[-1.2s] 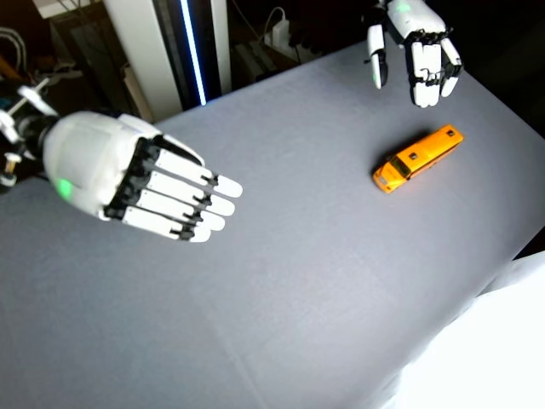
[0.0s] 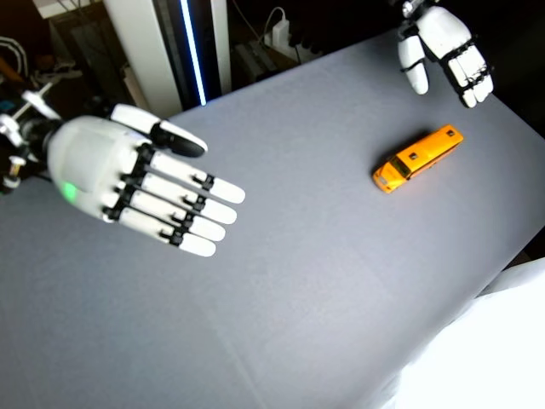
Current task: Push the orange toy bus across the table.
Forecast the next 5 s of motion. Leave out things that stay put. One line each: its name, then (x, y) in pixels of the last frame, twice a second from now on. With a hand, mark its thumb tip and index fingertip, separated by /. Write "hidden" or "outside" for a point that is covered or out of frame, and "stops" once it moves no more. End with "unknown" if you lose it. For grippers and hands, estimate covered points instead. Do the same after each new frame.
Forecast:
orange toy bus: (418, 158) (418, 158) (418, 158) (405, 167) (384, 182) (363, 197) (353, 206) (342, 215) (339, 218) stops
right robot hand: (422, 93)/(471, 106) (425, 102)/(468, 116) (417, 110)/(459, 126) (406, 117)/(448, 138) (389, 122)/(429, 148) (371, 126)/(408, 156) (358, 137)/(393, 171) (344, 146)/(378, 182) (342, 145)/(374, 181) (342, 142)/(374, 178) (342, 140)/(373, 175)

